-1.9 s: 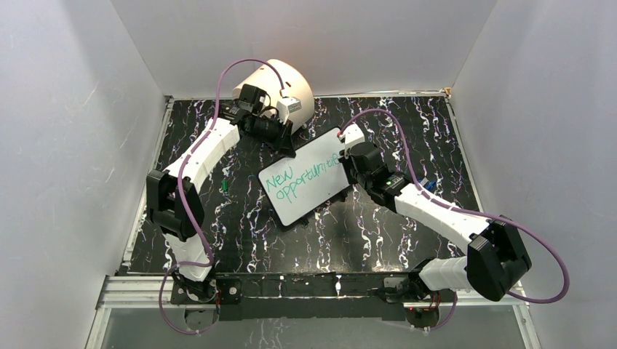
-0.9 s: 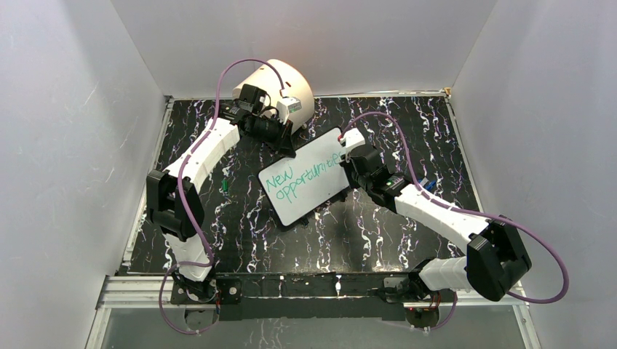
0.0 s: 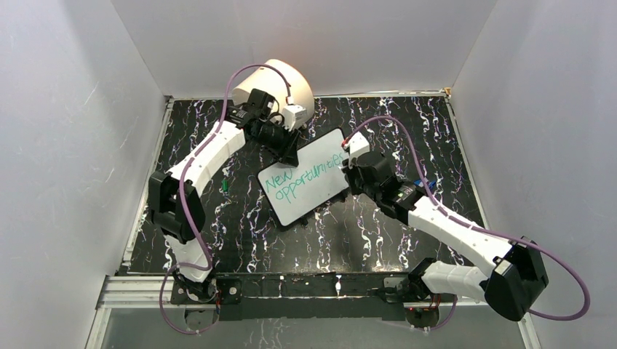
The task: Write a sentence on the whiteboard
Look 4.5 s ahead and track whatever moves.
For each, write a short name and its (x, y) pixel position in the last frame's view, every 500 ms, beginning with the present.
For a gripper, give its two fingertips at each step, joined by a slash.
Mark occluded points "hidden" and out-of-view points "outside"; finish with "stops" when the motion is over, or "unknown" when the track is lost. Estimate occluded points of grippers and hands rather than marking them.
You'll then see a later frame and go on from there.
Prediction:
green marker pen: (348, 172) (332, 190) (324, 198) (319, 202) (314, 205) (310, 207) (306, 207) stops
robot's left gripper: (292, 160)/(298, 164) (278, 157)/(286, 162) (284, 164)/(286, 165) stops
robot's right gripper: (346, 176)/(349, 175) (333, 191)/(336, 189) (327, 198)/(330, 195) (323, 201)/(326, 199) (320, 206)/(323, 203) (315, 207)/(318, 205) stops

